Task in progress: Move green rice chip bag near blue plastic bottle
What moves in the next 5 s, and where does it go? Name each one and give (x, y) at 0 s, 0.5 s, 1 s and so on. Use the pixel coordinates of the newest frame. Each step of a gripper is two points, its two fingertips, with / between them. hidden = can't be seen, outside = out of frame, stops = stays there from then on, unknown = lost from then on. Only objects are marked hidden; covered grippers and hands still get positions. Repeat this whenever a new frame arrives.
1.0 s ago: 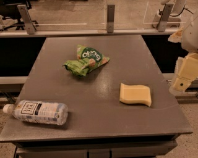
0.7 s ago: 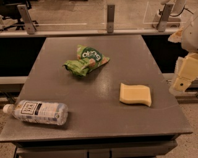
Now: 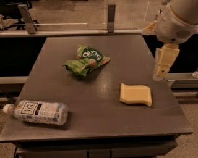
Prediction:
green rice chip bag: (86, 61) (86, 61) (86, 61) (86, 61) (86, 61) (86, 61) (85, 62) (84, 62) (81, 56) (72, 46) (58, 50)
robot gripper: (158, 79)/(142, 32) (134, 73)/(114, 29) (135, 73)/(113, 29) (127, 68)/(106, 25) (114, 66)/(93, 27) (102, 69)/(82, 35) (95, 75)/(79, 46) (91, 72)/(80, 53) (86, 64)/(80, 52) (77, 54)/(71, 41) (65, 58)/(57, 43)

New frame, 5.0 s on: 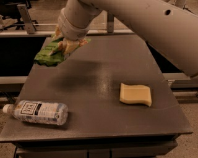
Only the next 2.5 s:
green rice chip bag: (58, 50) (47, 61) (41, 68) (45, 72) (51, 79) (52, 80)
robot gripper: (65, 58)/(57, 43) (55, 68)/(46, 54) (50, 74)/(40, 61) (52, 78)/(43, 65) (58, 85)/(49, 72) (65, 89)/(39, 62)

